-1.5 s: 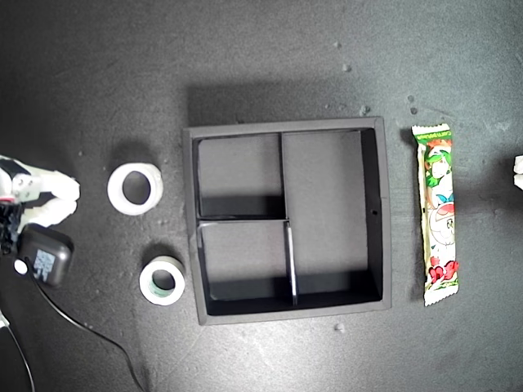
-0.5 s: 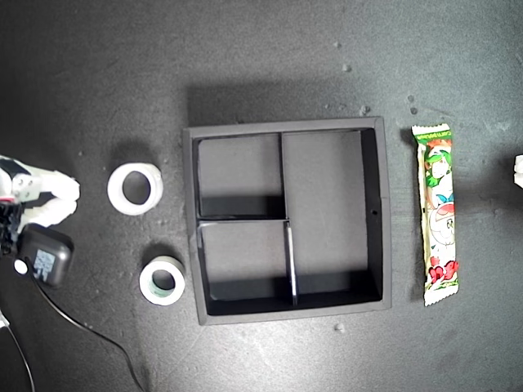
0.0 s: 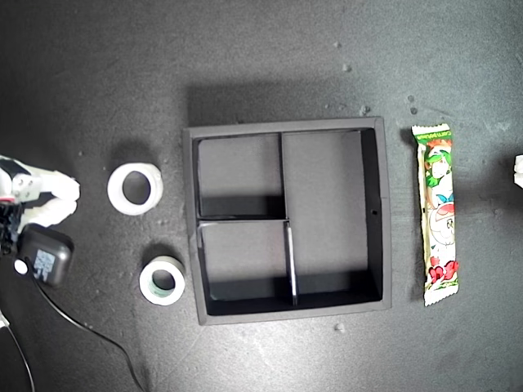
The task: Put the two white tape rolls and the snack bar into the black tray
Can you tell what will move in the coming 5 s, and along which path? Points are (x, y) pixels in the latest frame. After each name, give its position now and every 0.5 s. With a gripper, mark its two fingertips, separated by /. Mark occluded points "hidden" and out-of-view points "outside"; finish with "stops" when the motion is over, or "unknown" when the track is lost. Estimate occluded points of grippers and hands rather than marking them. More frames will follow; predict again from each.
larger white tape roll: (136, 189) (136, 189) (136, 189) (136, 189) (136, 189) (136, 189) (136, 189) (136, 189) (136, 189) (135, 181) (126, 174)
robot's left gripper: (67, 201)/(67, 200) (67, 201)/(67, 200) (72, 204)/(72, 204) (100, 212)/(100, 212) (75, 213)/(75, 213) (72, 213)/(75, 205) (107, 215)/(113, 208) (120, 218)/(132, 205) (115, 213)/(134, 193) (121, 199)/(132, 185) (120, 187)/(122, 186)
robot's right gripper: (518, 178)/(518, 177) (518, 178)/(518, 177) (517, 172)/(517, 172) (499, 158)/(499, 158) (492, 155)/(492, 154) (521, 146)/(521, 146) (497, 192)/(491, 182) (493, 217)/(480, 202) (493, 218)/(481, 205) (482, 218)/(470, 204) (452, 220)/(432, 203)

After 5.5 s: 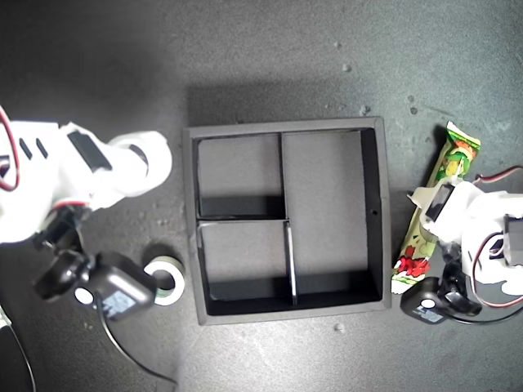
larger white tape roll: (139, 163) (191, 185) (224, 187) (235, 174) (232, 165) stops
green wrapped snack bar: (435, 210) (434, 259) (394, 274) (348, 272) (336, 251) (336, 241) stops
robot's left gripper: (136, 180)/(137, 178) (182, 203)/(183, 201) (215, 205)/(217, 203) (217, 198)/(224, 192) (194, 202)/(215, 184) (115, 291)/(129, 280) (140, 320)/(154, 309) (143, 311)/(158, 300) (146, 304)/(160, 292) (143, 282)/(156, 268) (139, 277)/(152, 263)
robot's right gripper: (435, 226)/(426, 219) (447, 260)/(438, 257) (370, 271)/(361, 271) (362, 273)/(343, 274) (385, 263)/(352, 263) (507, 216)/(507, 216) outside outside (521, 211)/(521, 210) (507, 219)/(507, 219) (500, 221)/(500, 221)

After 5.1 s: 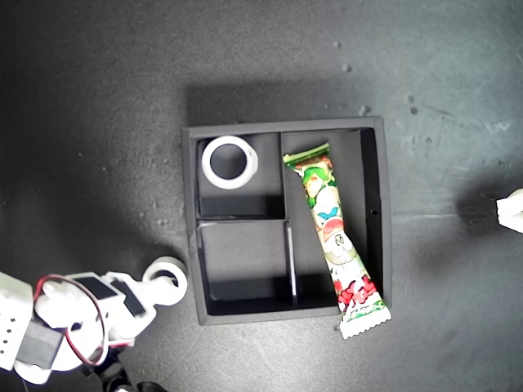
smaller white tape roll: (165, 281) (163, 276) (161, 271) (160, 267) (162, 266) (160, 263) (151, 248) (142, 253) (137, 277) (196, 296) (244, 274)
robot's left gripper: (141, 280)/(154, 266) (142, 290)/(156, 276) (135, 278)/(148, 263) (134, 271)/(148, 255) (133, 268)/(146, 249) (120, 260)/(132, 240) (118, 257)/(129, 236) (119, 256)/(120, 253) (134, 290)/(136, 288) (187, 304)/(189, 303) (226, 287)/(228, 286)
robot's right gripper: (500, 221)/(500, 221) (500, 221)/(500, 221) (497, 225)/(497, 225) (496, 225)/(496, 225) (496, 225)/(496, 225) (494, 225)/(494, 225) (494, 228)/(494, 228) (492, 228)/(492, 228) (493, 211)/(493, 211) (502, 197)/(502, 197) (517, 201)/(517, 200)

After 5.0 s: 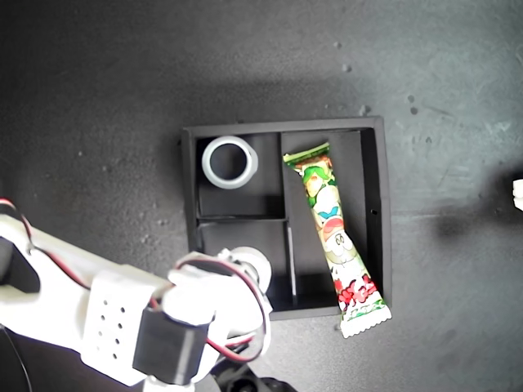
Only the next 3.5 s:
smaller white tape roll: (244, 274) (234, 276) (230, 277) stops
robot's left gripper: (226, 287)/(228, 286) (222, 291)/(239, 278) (173, 299)/(191, 284) (59, 223)/(59, 222) (63, 210)/(63, 209) (70, 209)/(70, 208) (67, 203)/(67, 203) unknown

